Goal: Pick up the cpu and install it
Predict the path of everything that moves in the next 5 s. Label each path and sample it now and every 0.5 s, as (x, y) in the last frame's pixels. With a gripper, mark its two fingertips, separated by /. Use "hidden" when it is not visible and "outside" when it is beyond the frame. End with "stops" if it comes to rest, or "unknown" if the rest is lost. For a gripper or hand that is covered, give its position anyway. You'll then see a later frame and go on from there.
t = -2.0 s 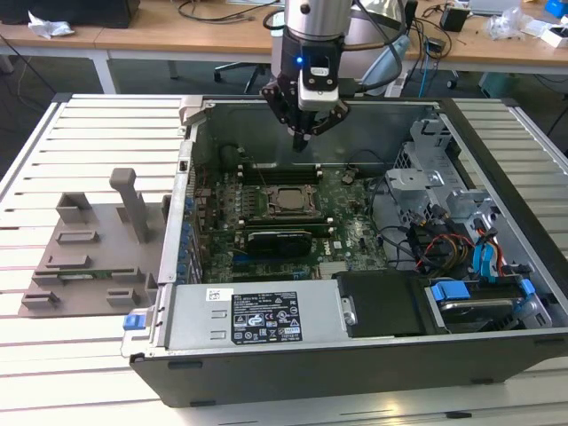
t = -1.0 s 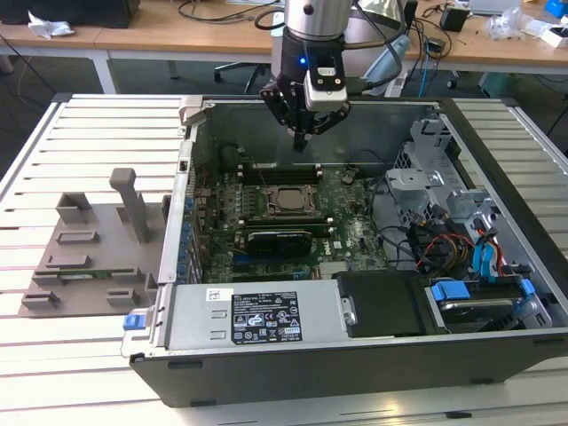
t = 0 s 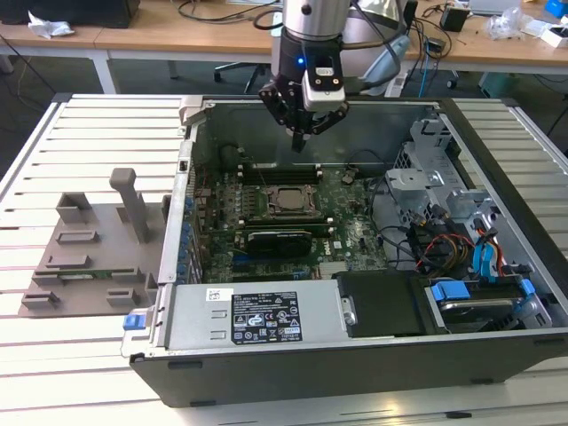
thin metal CPU socket lever: (258, 171) (258, 171) (258, 171) (258, 171) (258, 171) (258, 171) (258, 171) (258, 171) (259, 171) (265, 171) (277, 174)
gripper: (298, 151)/(297, 151) (289, 153)/(289, 153) (281, 156)/(281, 155) (273, 155)/(272, 155) (263, 155)/(263, 155) (255, 155)/(254, 155) (247, 156)/(247, 156) (247, 159)/(246, 159) (249, 160)/(249, 160) (255, 160)/(254, 160) (266, 160)/(266, 160)

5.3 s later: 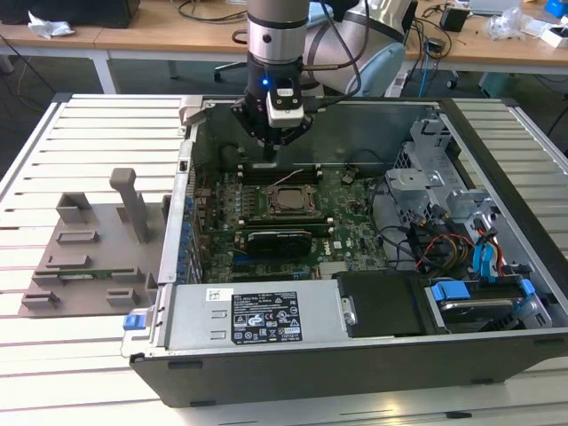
gripper: (269, 160)/(269, 160) (270, 160)/(269, 160) (270, 161)/(269, 161) (270, 161)/(270, 161) (270, 161)/(270, 161) (270, 161)/(270, 161) (270, 161)/(270, 161) (269, 165)/(269, 165) (270, 170)/(269, 170) stops

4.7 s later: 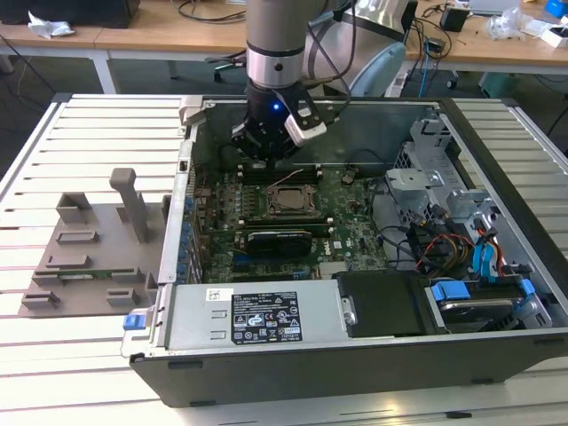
gripper: (269, 176)/(269, 176) (269, 175)/(269, 175) (269, 177)/(269, 177) (270, 178)/(270, 178) (273, 180)/(273, 180) (278, 180)/(278, 180) (282, 181)/(282, 181) (286, 181)/(285, 181) (289, 181)/(288, 181) (292, 182)/(292, 182) (295, 183)/(294, 183)

